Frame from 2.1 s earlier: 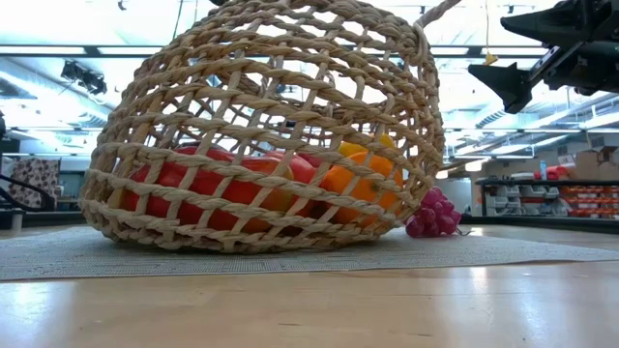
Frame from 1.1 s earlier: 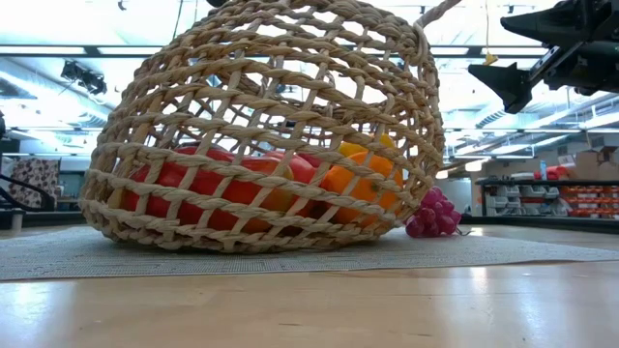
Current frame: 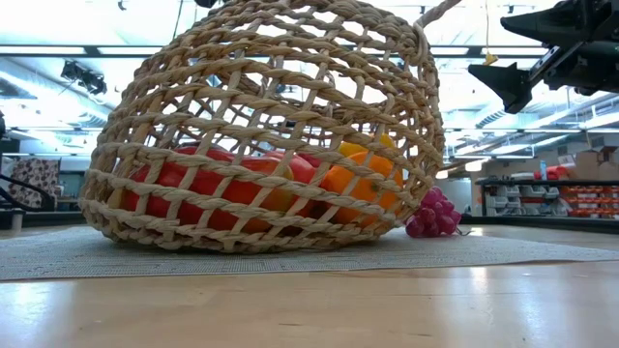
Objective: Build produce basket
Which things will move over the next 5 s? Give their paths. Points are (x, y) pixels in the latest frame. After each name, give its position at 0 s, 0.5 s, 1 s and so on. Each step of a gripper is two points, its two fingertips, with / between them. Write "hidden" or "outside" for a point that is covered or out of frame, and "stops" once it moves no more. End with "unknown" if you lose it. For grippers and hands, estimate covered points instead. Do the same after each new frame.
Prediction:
green fruit: hidden hidden hidden hidden hidden hidden hidden hidden hidden (332, 37) (294, 126)
robot's left gripper: outside outside outside outside (287, 9)/outside (286, 15)/outside (286, 15)/outside outside outside (313, 46)/(318, 13) (309, 68)/(319, 38)

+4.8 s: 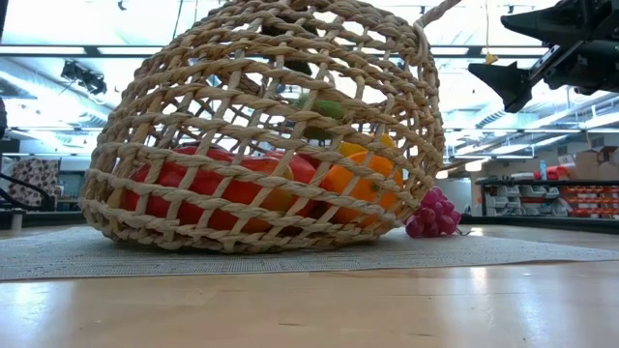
green fruit: (320, 116) (254, 142) stops
robot's left gripper: (309, 72)/(317, 43) (304, 27)/outside (258, 38)/(270, 12) (213, 113)/(237, 105) (228, 174)/(253, 160) (251, 195)/(276, 183) (257, 204)/(281, 195) (257, 205)/(277, 196) (257, 202)/(274, 194) (268, 172)/(282, 156) (306, 91)/(317, 70)

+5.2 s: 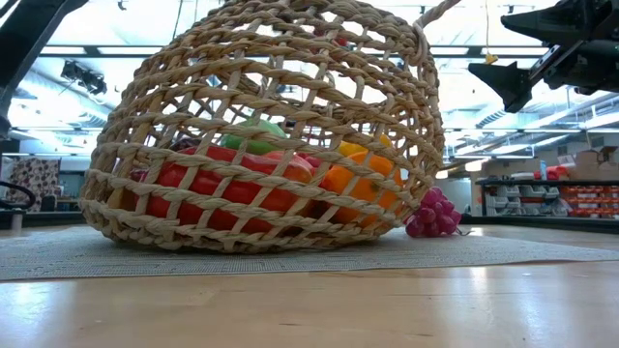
red apple: (331, 34) (358, 1) hidden hidden hidden hidden hidden (295, 66) (311, 89) (316, 121) (316, 134)
robot's left gripper: (320, 55)/(328, 32) outside outside outside outside outside outside (294, 57)/(300, 32) (307, 85)/(311, 67) (308, 64)/(315, 42) (303, 36)/(313, 7)

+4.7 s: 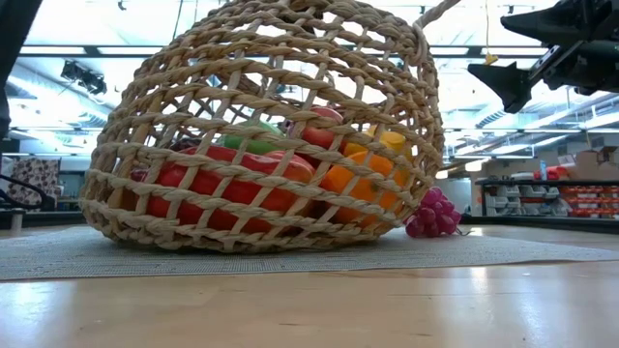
purple grape bunch: (431, 213) (431, 213) (431, 213) (431, 213) (431, 213) (431, 213) (431, 213) (426, 213) (419, 212) (420, 203) (417, 141)
robot's left gripper: (312, 45)/(318, 23) (289, 24)/outside (233, 38)/(245, 6) (204, 58)/(207, 30) (177, 58)/(170, 28) (169, 80)/(157, 49) (170, 102)/(152, 66) stops
robot's right gripper: (498, 25)/(467, 69) (498, 25)/(467, 70) (497, 27)/(466, 71) (497, 27)/(466, 71) outside/(470, 44) (444, 92)/(444, 121) (445, 158)/(440, 177) (435, 190)/(420, 191) (406, 217)/(397, 210) (407, 200)/(403, 197) (403, 148)/(408, 147)

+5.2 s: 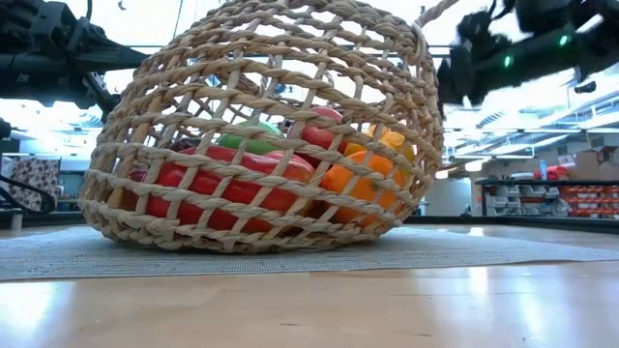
purple grape bunch: (414, 105) (432, 6) hidden hidden hidden hidden (325, 19) (333, 43) (344, 73) (354, 103) (352, 107)
robot's right gripper: (405, 100)/(413, 104) outside outside outside outside outside outside (320, 6)/(313, 8) (330, 35)/(322, 45) outside outside

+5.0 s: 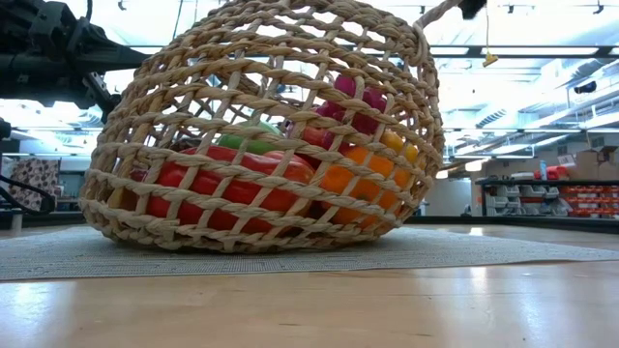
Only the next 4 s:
red apple: (316, 134) (316, 134) (316, 134) (316, 134) (316, 134) (316, 134) (316, 134) (312, 139) (308, 144)
purple grape bunch: (352, 107) (352, 107) (352, 107) (352, 107) (352, 107) (352, 107) (351, 107) (341, 115) (328, 126)
robot's left gripper: (170, 104)/(155, 65) (170, 104)/(155, 64) (163, 80)/(123, 48) stops
robot's right gripper: outside outside/(456, 27) (492, 22)/(463, 61) (496, 78)/(471, 121) stops

